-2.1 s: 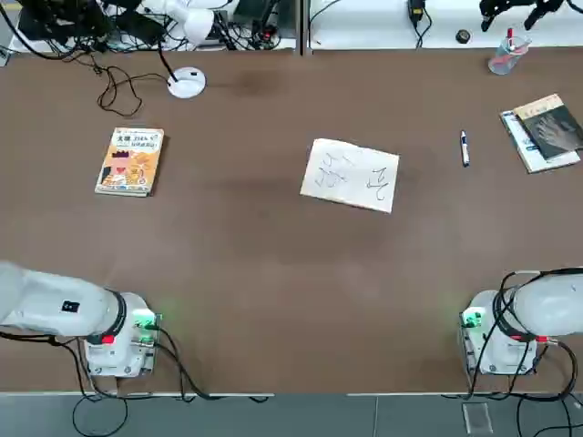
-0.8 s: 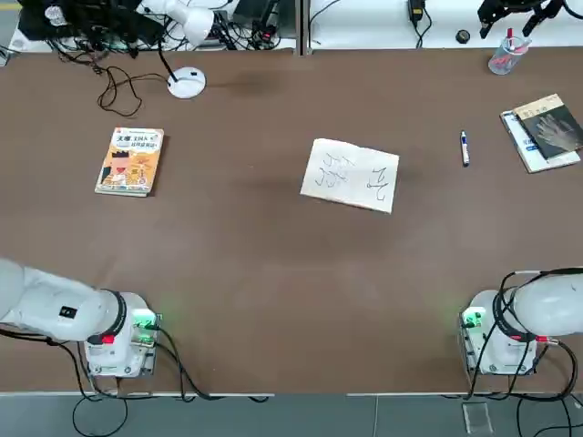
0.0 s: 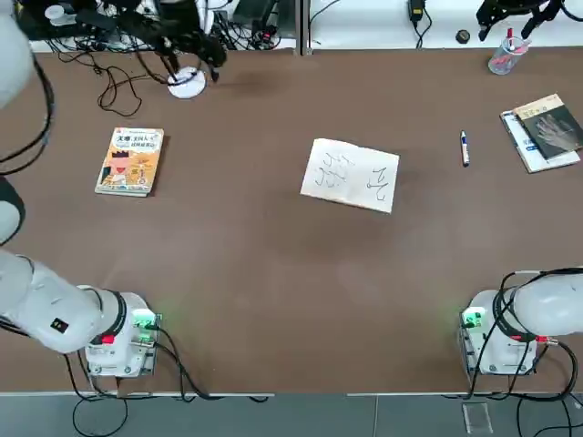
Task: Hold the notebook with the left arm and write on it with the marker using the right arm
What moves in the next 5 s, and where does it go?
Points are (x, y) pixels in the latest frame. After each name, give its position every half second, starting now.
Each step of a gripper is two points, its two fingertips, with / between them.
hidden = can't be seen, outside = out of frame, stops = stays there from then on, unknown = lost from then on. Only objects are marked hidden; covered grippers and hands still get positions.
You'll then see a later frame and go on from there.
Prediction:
left gripper: (176, 73)/(216, 81) (208, 82)/(248, 88) (236, 95)/(276, 99) (256, 108)/(294, 111) (274, 122)/(310, 124) (283, 135)/(318, 136) (292, 148)/(325, 149) (296, 157)/(328, 157) (297, 161)/(327, 162) (299, 164)/(327, 165) (302, 166)/(325, 168)
right gripper: (482, 40)/(525, 38) (481, 42)/(524, 40) (479, 45)/(522, 43) (489, 44)/(531, 41) (497, 44)/(537, 40) (498, 48)/(535, 42) (497, 50)/(532, 44) (492, 52)/(529, 47) stops

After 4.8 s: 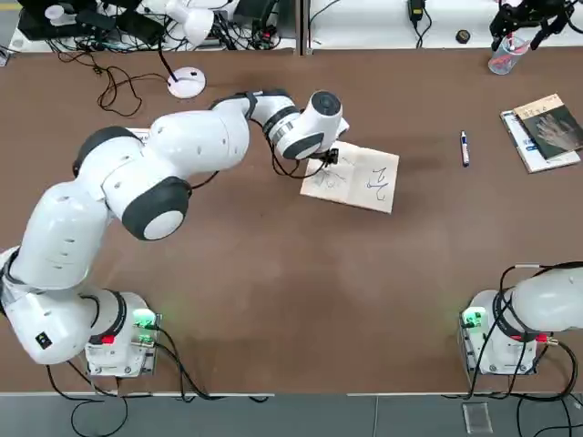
left gripper: (300, 166)/(326, 168) (306, 168)/(324, 169) (315, 170)/(323, 171) stops
right gripper: (494, 51)/(533, 49) (492, 53)/(532, 51) (490, 53)/(530, 52) (489, 54)/(529, 53) (488, 58)/(528, 57) (491, 66)/(528, 64) (492, 77)/(526, 74) (482, 94)/(513, 91) (473, 115)/(501, 112) (465, 137)/(492, 133) (460, 150)/(486, 146)

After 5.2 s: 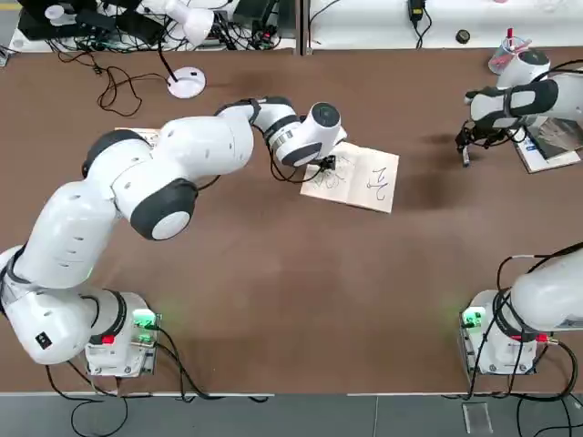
white and blue marker: (465, 148) (465, 148) (465, 148) (465, 148) (465, 148) (465, 148) (465, 148) (442, 142) (414, 136) (390, 131) (374, 139)
right gripper: (459, 153)/(484, 149) (457, 154)/(481, 151) (457, 155)/(479, 152) (457, 155)/(478, 152) (458, 154)/(475, 152) (461, 152)/(471, 151) (461, 151)/(469, 150) (439, 143)/(446, 144) (412, 134)/(418, 137) (387, 129)/(392, 133) (371, 137)/(375, 141)

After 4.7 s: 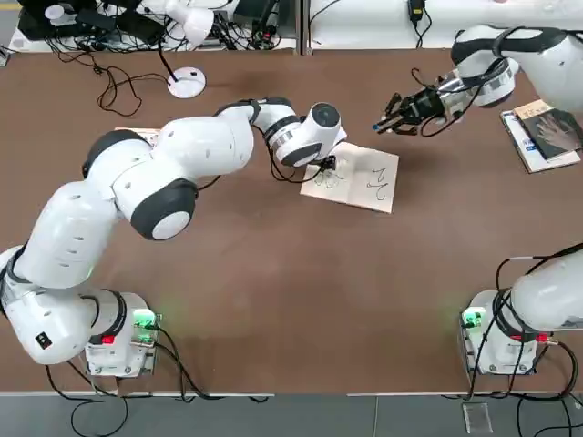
white and blue marker: (381, 130) (369, 145) (370, 153) (372, 162) (372, 170) (370, 173) (370, 175) (369, 176) stops
right gripper: (378, 128)/(382, 133) (367, 143)/(370, 147) (369, 151)/(371, 155) (371, 160)/(373, 164) (371, 167)/(373, 171) (369, 170)/(371, 175) (369, 172)/(371, 177) (368, 173)/(370, 177) stops

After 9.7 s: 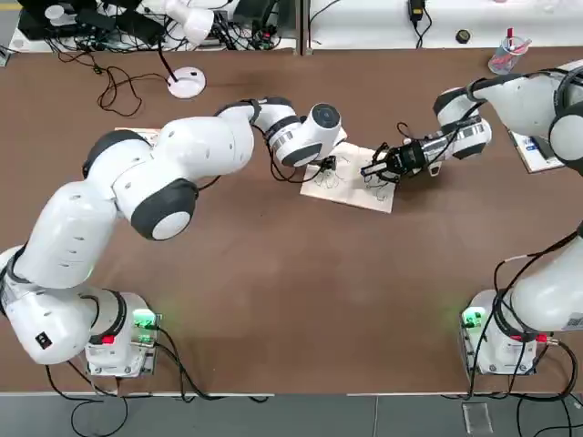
white and blue marker: (365, 177) (366, 176) (367, 175) (366, 175) (364, 176) (361, 177) (359, 177) (358, 177) (363, 173) (387, 163) (429, 150)
left gripper: (317, 171)/(322, 172) (317, 171)/(322, 172) (317, 171)/(322, 172) (317, 171)/(322, 172) (317, 171)/(322, 172) (317, 171)/(322, 172) (317, 171)/(322, 172) (317, 171)/(322, 172) (317, 171)/(322, 172) (317, 169)/(323, 170) (318, 159)/(323, 160)
right gripper: (364, 174)/(366, 178) (365, 173)/(367, 178) (366, 172)/(368, 177) (365, 172)/(367, 177) (363, 173)/(365, 178) (360, 174)/(362, 179) (358, 174)/(360, 179) (357, 174)/(359, 179) (361, 171)/(363, 175) (384, 160)/(389, 164) (425, 148)/(432, 149)

